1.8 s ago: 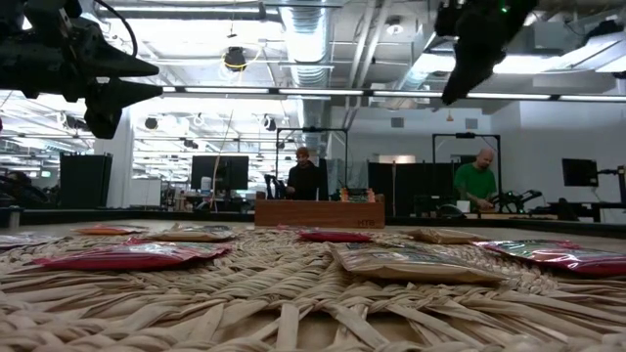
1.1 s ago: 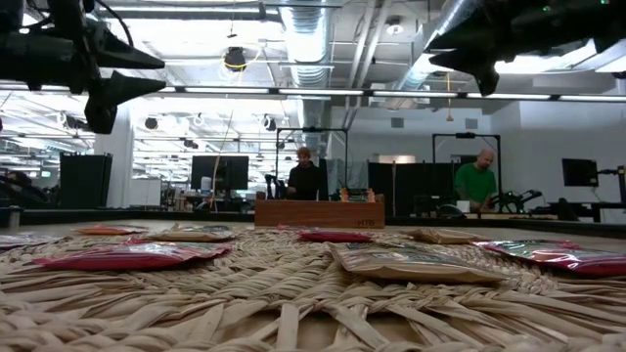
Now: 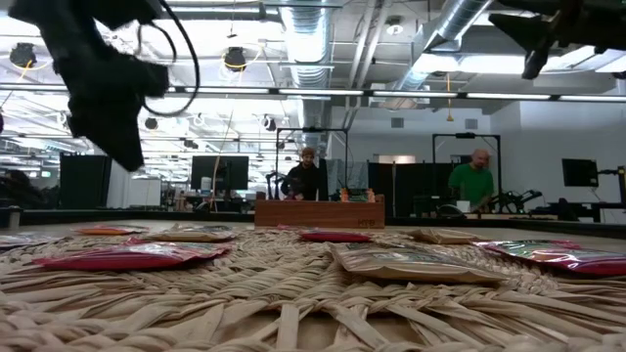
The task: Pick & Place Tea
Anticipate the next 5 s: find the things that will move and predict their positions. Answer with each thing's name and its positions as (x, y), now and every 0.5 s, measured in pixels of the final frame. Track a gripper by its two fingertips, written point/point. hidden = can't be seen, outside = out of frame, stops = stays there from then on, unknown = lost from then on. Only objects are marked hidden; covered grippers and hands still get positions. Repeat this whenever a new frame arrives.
orange tea packet: (111, 230) (111, 230) (111, 230) (111, 230) (111, 230) (113, 228) (159, 231) (159, 231) (159, 231) (158, 229) (158, 221)
robot's left gripper: (135, 173)/(140, 170) (127, 205)/(132, 204) (127, 206)/(131, 204) (132, 206)/(135, 204) (128, 210)/(130, 207) (105, 239)/(107, 240) (151, 218)/(151, 218) (154, 206)/(155, 206) (155, 212)/(164, 209) (141, 242)/(147, 243) (144, 232)/(144, 232)
robot's right gripper: (495, 1)/(488, 17) outside/(492, 15) (498, 3)/(491, 19) (498, 2)/(491, 18) (498, 2)/(491, 18) (498, 2)/(491, 19) (496, 12)/(489, 28) (495, 14)/(489, 30) stops

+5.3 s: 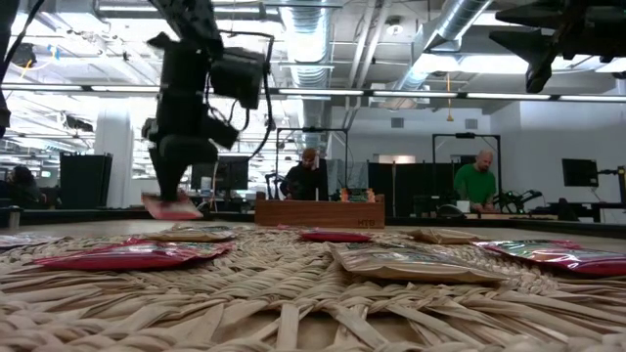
orange tea packet: (172, 205) (250, 120) (312, 75) (336, 72) (339, 71) (334, 76) (336, 77) (338, 76) (336, 79) (335, 82) (336, 86)
robot's left gripper: (166, 196)/(166, 196) (231, 115)/(231, 115) (324, 51)/(324, 51) (334, 68)/(334, 68) (339, 63)/(339, 63) (330, 70)/(330, 70) (333, 69)/(333, 69) (335, 67)/(335, 67) (332, 70)/(332, 70) stops
robot's right gripper: (494, 20)/(488, 35) (489, 25)/(484, 42) (448, 52)/(447, 67) (389, 52)/(392, 62) (350, 58)/(355, 72) (349, 51)/(352, 66) (347, 47)/(350, 63) (346, 41)/(348, 58) (332, 53)/(335, 66) (338, 65)/(340, 74) (339, 69)/(339, 70)

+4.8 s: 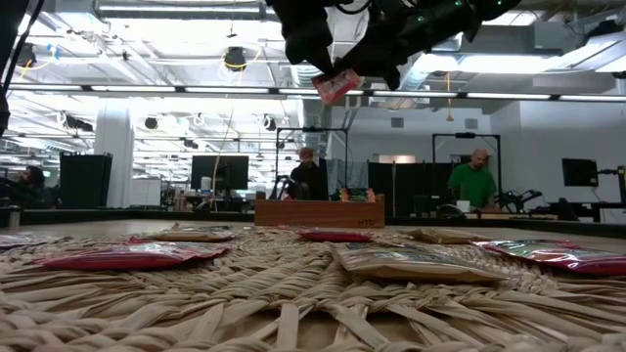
orange tea packet: (335, 84) (333, 86) (315, 84) (323, 87) (327, 87) (330, 87) (332, 89) (334, 94) (339, 102) (348, 126) (351, 160)
robot's left gripper: (332, 72)/(332, 72) (331, 71)/(331, 71) (319, 70)/(319, 70) (322, 72)/(322, 72) (327, 72)/(327, 72) (330, 71)/(330, 71) (329, 72)/(329, 72) (330, 72)/(330, 72) (320, 68)/(320, 68) (269, 108)/(269, 108) (254, 141)/(254, 141)
robot's right gripper: (338, 66)/(339, 72) (340, 72)/(340, 72) (348, 83)/(348, 83) (347, 73)/(348, 78) (345, 67)/(346, 80) (332, 75)/(333, 88) (332, 72)/(332, 81) (332, 78)/(332, 78) (334, 82)/(334, 82) (348, 106)/(348, 106) (340, 144)/(340, 144)

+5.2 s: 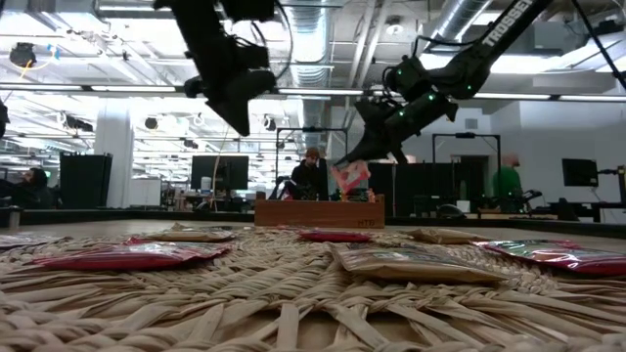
orange tea packet: (350, 174) (353, 179) (356, 184) (356, 184) (356, 187) (355, 194) (356, 197) (356, 197) hidden hidden hidden
robot's left gripper: (247, 134)/(247, 134) (255, 106)/(255, 106) (248, 117)/(248, 117) stops
robot's right gripper: (347, 160)/(347, 160) (353, 167)/(353, 167) (352, 170)/(352, 170) (351, 169)/(351, 169) (346, 169)/(346, 169) (351, 183)/(351, 183) (350, 181)/(350, 181) (349, 180)/(352, 181) (348, 179)/(355, 181) (373, 143)/(378, 145) (401, 100)/(401, 106)

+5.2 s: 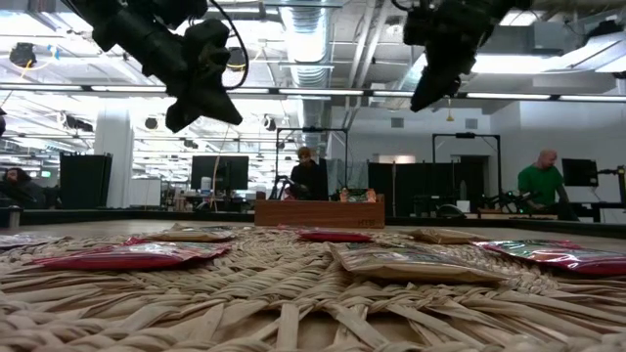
robot's left gripper: (241, 122)/(241, 122) (222, 130)/(222, 130) (139, 103)/(139, 103) outside outside outside outside outside outside outside outside
robot's right gripper: (413, 105)/(412, 111) (445, 69)/(445, 79) (486, 32)/(483, 46) (497, 18)/(493, 33) (499, 17)/(494, 32) (498, 18)/(494, 33) stops

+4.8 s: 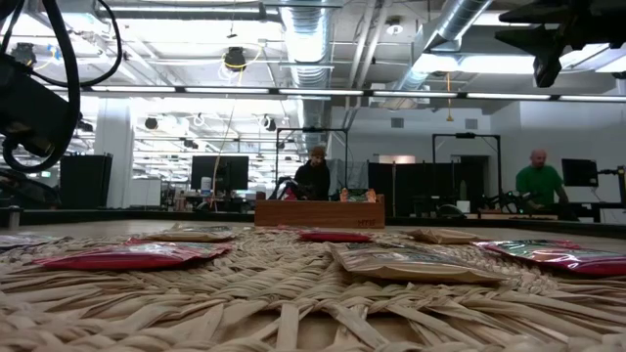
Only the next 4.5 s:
red-orange tea packet: hidden hidden hidden hidden hidden hidden hidden (10, 121) (191, 91) (311, 71)
robot's left gripper: outside outside outside outside outside outside outside (1, 106)/(1, 106) (232, 70)/(232, 70) (311, 62)/(311, 62)
robot's right gripper: (498, 22)/(493, 36) (498, 22)/(493, 36) (498, 22)/(493, 36) (498, 22)/(493, 36) (498, 22)/(493, 36) (498, 22)/(493, 36) (498, 22)/(493, 36) (497, 17)/(492, 32) (448, 25)/(443, 42) (393, 5)/(385, 32)

